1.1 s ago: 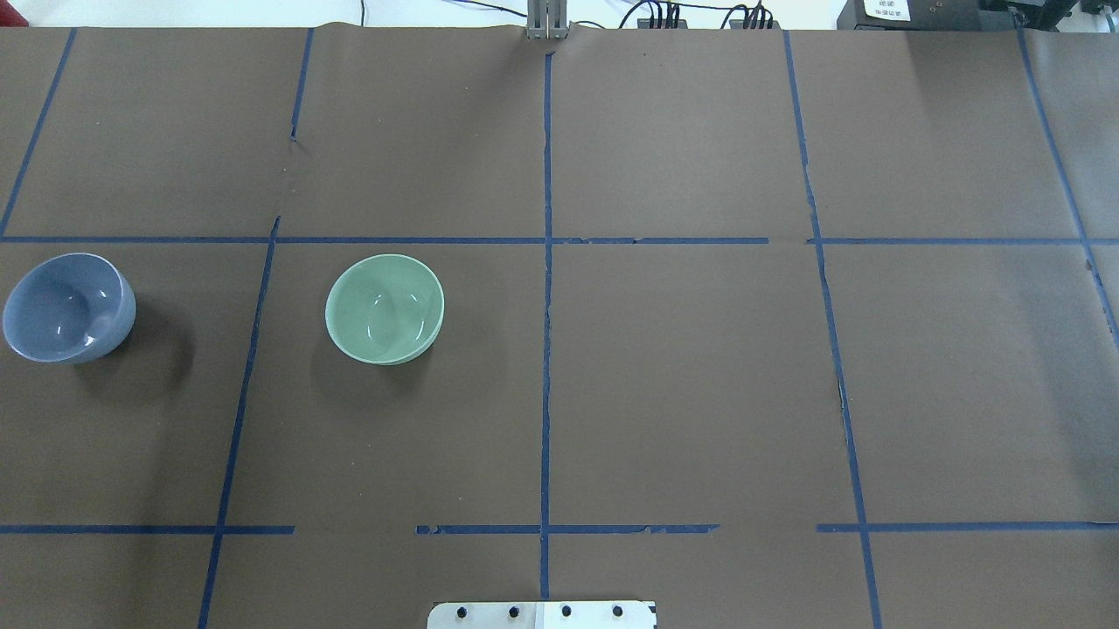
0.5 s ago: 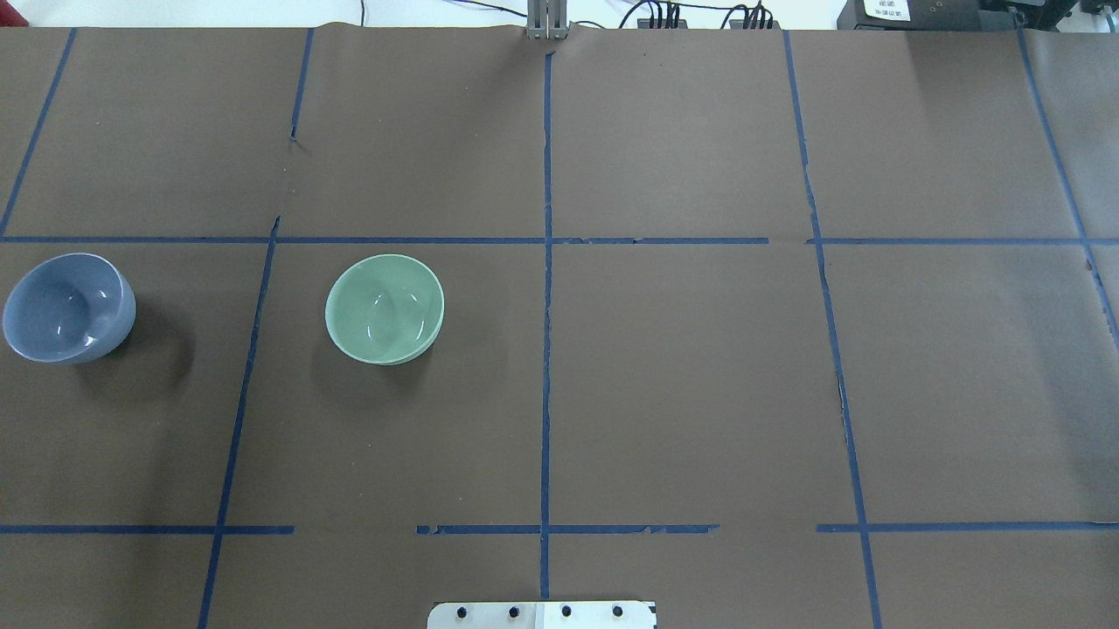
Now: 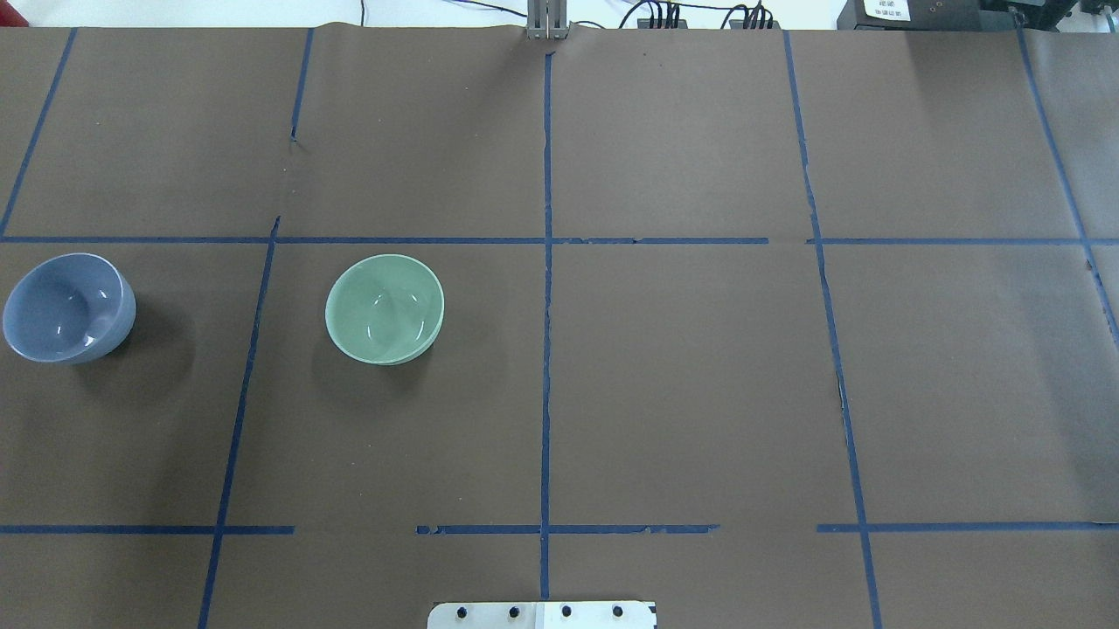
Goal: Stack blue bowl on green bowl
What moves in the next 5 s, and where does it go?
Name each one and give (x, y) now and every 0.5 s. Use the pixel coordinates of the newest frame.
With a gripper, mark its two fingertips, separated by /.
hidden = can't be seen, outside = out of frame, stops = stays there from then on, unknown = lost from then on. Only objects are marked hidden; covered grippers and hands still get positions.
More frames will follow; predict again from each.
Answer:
blue bowl: (70, 308) (70, 308) (70, 308) (70, 307) (73, 299) (100, 264) (223, 250) (359, 273) (383, 295) (382, 305) (381, 306)
black robot gripper: outside outside outside (43, 298)/(1, 326) (28, 306)/(14, 313) (49, 273)/(37, 278) (172, 268)/(161, 275) (311, 298)/(301, 306) (339, 319)/(327, 329) (344, 311)/(305, 333) (348, 294)/(276, 330)

